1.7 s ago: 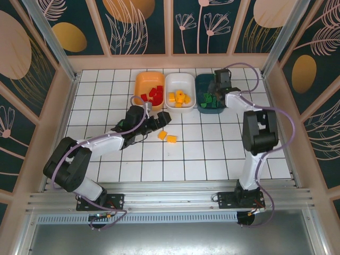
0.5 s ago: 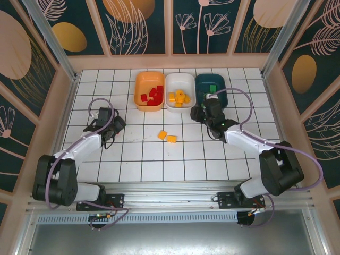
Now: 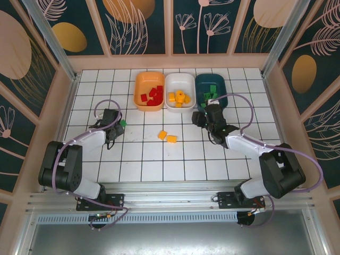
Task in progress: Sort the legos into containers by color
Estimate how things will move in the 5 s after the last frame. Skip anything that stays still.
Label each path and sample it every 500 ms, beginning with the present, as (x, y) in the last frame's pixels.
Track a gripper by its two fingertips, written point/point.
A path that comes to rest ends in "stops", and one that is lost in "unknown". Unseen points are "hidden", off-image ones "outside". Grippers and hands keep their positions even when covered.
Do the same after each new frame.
green lego brick: (122, 124) (122, 124) (122, 124) (122, 124) (122, 124) (122, 124) hidden hidden hidden (144, 99) hidden
robot's left gripper: (109, 133)/(117, 129) (111, 132)/(117, 129) (112, 124)/(116, 122) (144, 92)/(148, 91) (144, 89)/(159, 85) (95, 114)/(110, 102) (88, 130)/(102, 117) (92, 129)/(106, 117) (96, 126)/(110, 114) (122, 125)/(134, 118) (153, 131)/(164, 130)
robot's right gripper: (196, 114)/(207, 116) (196, 113)/(206, 115) (196, 113)/(206, 115) (195, 114)/(205, 115) (193, 115)/(203, 116) (138, 115)/(152, 110) (119, 128)/(132, 120) (123, 122)/(130, 119) (128, 119)/(135, 116) (184, 91)/(191, 90) (209, 96)/(218, 99)

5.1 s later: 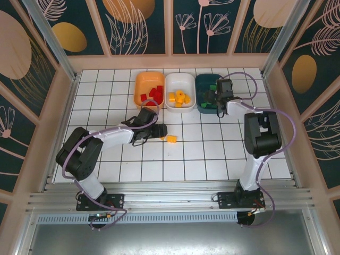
robot's left gripper: (153, 132)/(164, 131) (153, 135)/(163, 136) (158, 134)/(169, 136) (157, 133)/(169, 136) (158, 131)/(168, 134) (159, 134)/(166, 136) (161, 133)/(166, 134) (169, 97)/(173, 98) (174, 89)/(178, 89) (175, 88)/(182, 89) (171, 93)/(181, 92)
robot's right gripper: (208, 96)/(218, 99) (203, 92)/(216, 95) (206, 102)/(219, 105) (206, 104)/(220, 107) (206, 106)/(219, 109) (206, 106)/(220, 109) (207, 105)/(220, 108) (207, 106)/(220, 109) (206, 106)/(219, 109) (204, 107)/(217, 109) (192, 115)/(205, 114)

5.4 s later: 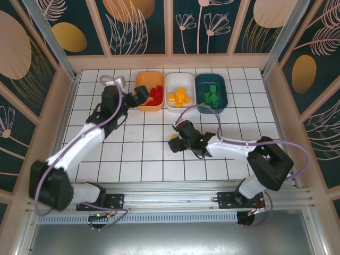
yellow lego brick: (175, 139) (178, 126) (181, 113) (184, 103) (184, 103) stops
robot's left gripper: (131, 96)/(146, 89) (108, 125)/(122, 116) (110, 128)/(125, 118) (121, 121)/(135, 110) (123, 127)/(136, 114) (94, 139)/(102, 122) (87, 149)/(89, 131) (89, 147)/(91, 133) (87, 148)/(88, 136) (87, 148)/(89, 140) (92, 132)/(93, 127)
robot's right gripper: (173, 142)/(186, 136) (173, 143)/(181, 138) (175, 139)/(178, 137) (186, 98)/(191, 97) (184, 96)/(192, 96) (182, 97)/(195, 96) (186, 126)/(199, 125) (191, 121)/(204, 122) stops

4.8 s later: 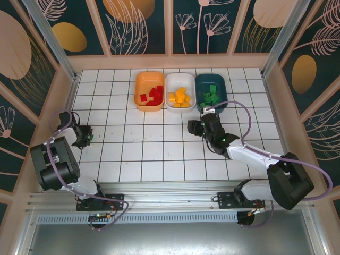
green lego brick: (89, 138) hidden hidden hidden (215, 98) stops
robot's left gripper: (89, 140)/(90, 134) (118, 104)/(120, 100) (189, 85)/(192, 83) (205, 91)/(208, 90) (203, 91)/(213, 88) (180, 77)/(195, 80) (116, 107)/(137, 105) (95, 115)/(115, 110) (86, 118)/(105, 112) stops
robot's right gripper: (191, 122)/(204, 122) (201, 119)/(211, 122) (219, 121)/(227, 128) (221, 119)/(229, 126) (221, 119)/(230, 126) (212, 114)/(225, 119) (197, 102)/(215, 102) (225, 111)/(243, 113) (237, 114)/(256, 118) (231, 116)/(249, 120) (229, 115)/(247, 117)

